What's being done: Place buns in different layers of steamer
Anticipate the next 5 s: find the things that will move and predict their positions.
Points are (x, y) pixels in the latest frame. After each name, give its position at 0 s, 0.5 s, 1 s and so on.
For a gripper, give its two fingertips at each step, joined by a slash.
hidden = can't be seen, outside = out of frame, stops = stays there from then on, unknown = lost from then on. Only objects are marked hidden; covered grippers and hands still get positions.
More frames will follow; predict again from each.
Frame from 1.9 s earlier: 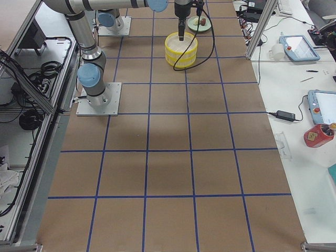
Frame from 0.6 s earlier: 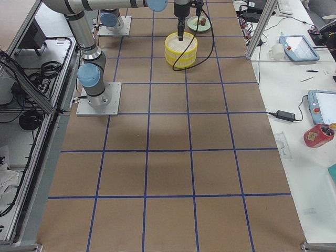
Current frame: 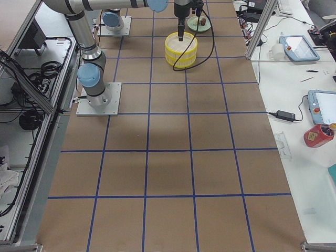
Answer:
robot's left gripper: (194, 9)/(193, 15) (197, 12)/(193, 18) (199, 15)/(194, 20) (200, 17)/(196, 23) (200, 19)/(196, 24) (199, 22)/(197, 24) (198, 22)/(198, 22) (197, 17)/(197, 18) (196, 15)/(196, 15) stops
robot's right gripper: (182, 31)/(181, 41) (182, 31)/(181, 41) (182, 31)/(181, 41) (182, 31)/(181, 42) (182, 31)/(181, 41) (182, 31)/(181, 41) (182, 31)/(181, 42) (189, 35)/(188, 45) (190, 45)/(189, 54) (186, 48)/(185, 57) (185, 50)/(184, 58)

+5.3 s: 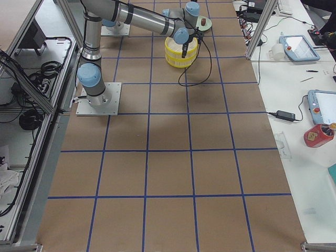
yellow steamer layer with white liner: (181, 46) (182, 43) (183, 41) (183, 38) (177, 35) (171, 31) (169, 31) stops
robot's left gripper: (194, 12)/(194, 12) (194, 11)/(194, 11) (194, 10)/(194, 10) (195, 9)/(194, 9) (195, 7)/(195, 8) (194, 9)/(194, 9) (194, 14)/(193, 15) (192, 26)/(192, 26) (191, 39)/(191, 39) (187, 45)/(187, 46) (188, 38)/(188, 43)
robot's right gripper: (184, 51)/(183, 58) (183, 55)/(183, 56) (184, 52)/(184, 53) (184, 46)/(184, 47) (180, 42)/(180, 43) (171, 41)/(171, 41) (168, 42)/(168, 43) stops

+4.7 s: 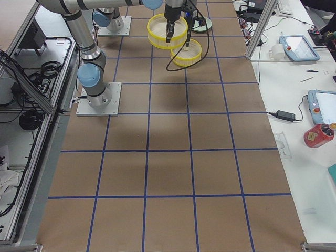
yellow steamer layer with white liner: (167, 31) (168, 31) (168, 31) (169, 31) (173, 32) (177, 32) (180, 35) (182, 39) (185, 42) (187, 44) (188, 44)
robot's left gripper: (187, 44)/(187, 47) (189, 33)/(190, 37) (195, 16)/(195, 21) (197, 12)/(196, 17) (198, 13)/(198, 18) (200, 14)/(199, 20) (199, 16)/(196, 22) (202, 16)/(200, 23) (203, 19)/(202, 25) (203, 21)/(201, 26) (203, 22)/(202, 23)
robot's right gripper: (168, 42)/(168, 43) (168, 42)/(168, 43) (168, 42)/(168, 43) (168, 42)/(168, 43) (170, 43)/(170, 44) (177, 43)/(178, 44) (184, 46)/(184, 47) (186, 51)/(186, 52) (187, 52)/(187, 53) stops

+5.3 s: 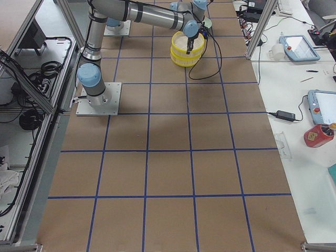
robot's left gripper: (201, 19)/(201, 20) (198, 16)/(198, 17) (197, 17)/(197, 17) (197, 17)/(197, 18) (197, 17)/(196, 18) (197, 18)/(196, 18) (195, 18)/(195, 19) (189, 28)/(189, 29) (186, 36)/(186, 37) (186, 33)/(185, 38) (186, 30)/(184, 36)
robot's right gripper: (188, 54)/(188, 54) (187, 53)/(187, 54) (186, 53)/(186, 54) (186, 53)/(186, 54) (186, 54)/(186, 54) (186, 52)/(186, 56) (189, 43)/(189, 51) (185, 35)/(184, 44) (179, 35)/(178, 46) stops

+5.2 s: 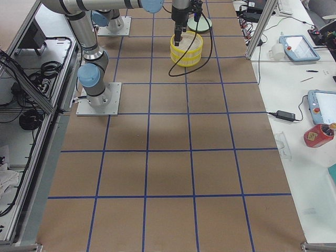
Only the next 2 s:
robot's left gripper: (185, 27)/(184, 33) (187, 12)/(187, 18) outside/(180, 3) outside outside

